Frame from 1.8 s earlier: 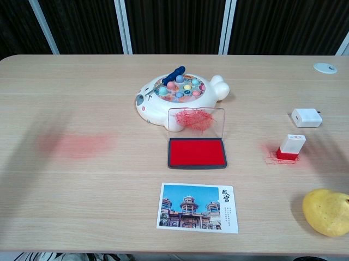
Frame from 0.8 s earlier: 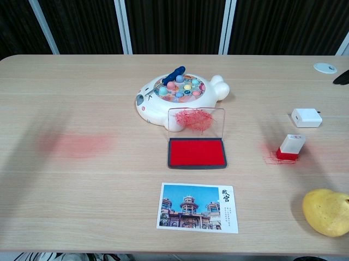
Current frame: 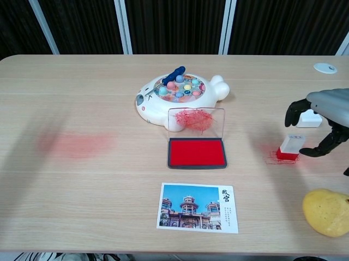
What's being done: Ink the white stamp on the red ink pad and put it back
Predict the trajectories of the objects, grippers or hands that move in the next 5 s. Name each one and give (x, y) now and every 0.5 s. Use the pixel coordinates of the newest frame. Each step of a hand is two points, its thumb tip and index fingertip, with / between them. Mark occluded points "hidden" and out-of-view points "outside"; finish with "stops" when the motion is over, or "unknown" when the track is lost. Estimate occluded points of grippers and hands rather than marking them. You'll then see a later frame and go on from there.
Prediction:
white stamp with red base: (291, 147) (291, 147) (291, 147) (291, 148) (288, 145) (272, 139) (237, 140) (203, 144) (194, 146) (193, 146) (192, 144)
five-fingered robot hand: (301, 151)/(287, 125) (296, 151)/(285, 131) (292, 151)/(285, 137) (291, 152)/(286, 141) (288, 148)/(284, 137) (272, 143)/(268, 130) (237, 144)/(232, 131) (202, 148)/(197, 135) (193, 150)/(189, 137) (193, 150)/(188, 137) (192, 147)/(187, 134)

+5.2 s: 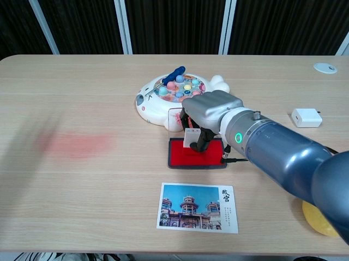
white stamp with red base: (192, 141) (195, 146) (198, 134) (249, 120) (262, 132) (264, 136) (269, 139) (270, 141) (271, 143) stops
five-fingered robot hand: (191, 145)/(187, 132) (194, 151)/(190, 137) (197, 138)/(193, 125) (248, 124)/(243, 110) (261, 136)/(256, 123) (264, 140)/(259, 127) (269, 143)/(263, 131) (270, 144)/(265, 132) (271, 146)/(266, 134) (272, 147)/(266, 136) (273, 149)/(267, 138)

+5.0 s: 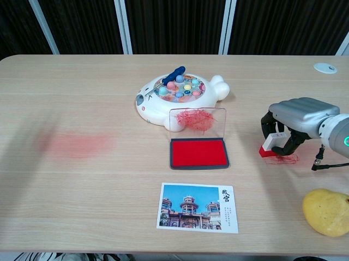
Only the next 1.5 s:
five-fingered robot hand: (273, 149)/(267, 138) (275, 152)/(269, 140) (276, 153)/(262, 134) (282, 156)/(254, 106)

